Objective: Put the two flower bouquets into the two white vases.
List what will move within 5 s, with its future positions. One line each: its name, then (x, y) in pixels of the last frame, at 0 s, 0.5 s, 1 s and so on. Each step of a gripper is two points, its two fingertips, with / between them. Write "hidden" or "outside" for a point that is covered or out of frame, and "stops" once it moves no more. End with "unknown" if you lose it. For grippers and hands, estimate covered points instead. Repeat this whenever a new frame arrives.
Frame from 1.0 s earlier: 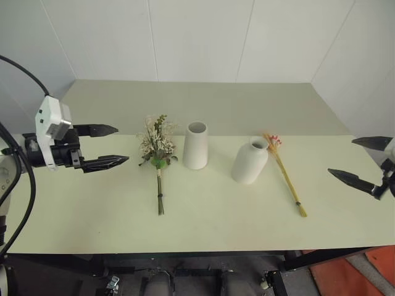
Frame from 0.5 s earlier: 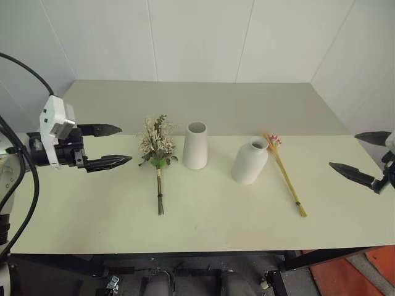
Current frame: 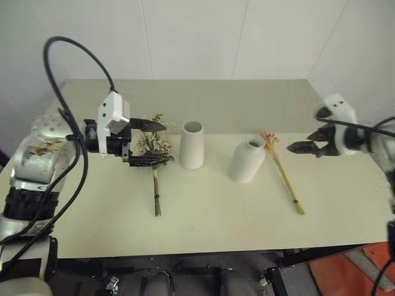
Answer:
wheat bouquet with pink flowers: (280, 168) (281, 167) (283, 162) (301, 80) (299, 41) (293, 57) (275, 82) (258, 100) (258, 102) (263, 102) (265, 102)
cream and green leafy bouquet: (155, 157) (155, 157) (155, 157) (154, 157) (156, 157) (156, 157) (156, 157) (157, 157) (158, 157) (153, 147) (134, 122)
left gripper: (167, 128)/(173, 158) (160, 144)/(167, 172) (159, 142)/(165, 171) (156, 140)/(162, 170) (152, 136)/(159, 165) (152, 138)/(159, 167) (150, 133)/(160, 159) (148, 135)/(161, 150) (152, 156)/(168, 160) (150, 158)/(171, 161) (138, 143)/(158, 143)
right gripper: (306, 138)/(287, 148) (285, 133)/(274, 166) (284, 135)/(280, 163) (300, 101)/(296, 110) (294, 52)/(289, 54) (287, 75)/(283, 76) (278, 104)/(266, 110) (282, 131)/(262, 150) (294, 129)/(275, 157) (294, 127)/(274, 155) (300, 132)/(280, 159)

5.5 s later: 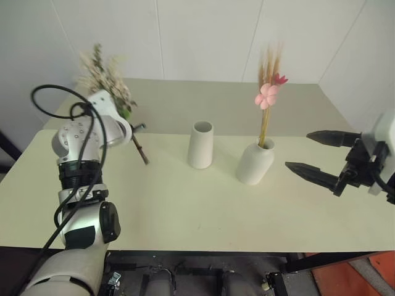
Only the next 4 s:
cream and green leafy bouquet: (115, 97) (129, 55) (168, 32) (190, 52) (216, 85) (209, 86) stops
left gripper: (126, 128)/(145, 126) (155, 88)/(160, 85) (186, 64)/(191, 61) (197, 86)/(204, 86) (200, 106)/(214, 117) (152, 102)/(168, 116) (111, 105)/(126, 129) (103, 111)/(115, 138) (106, 112)/(117, 139)
right gripper: (306, 136)/(285, 163) (309, 140)/(287, 167) (311, 147)/(287, 173) (313, 147)/(288, 173) (314, 148)/(288, 173) (313, 149)/(290, 173) (352, 148)/(328, 175) (378, 148)/(351, 175) (383, 146)/(355, 173)

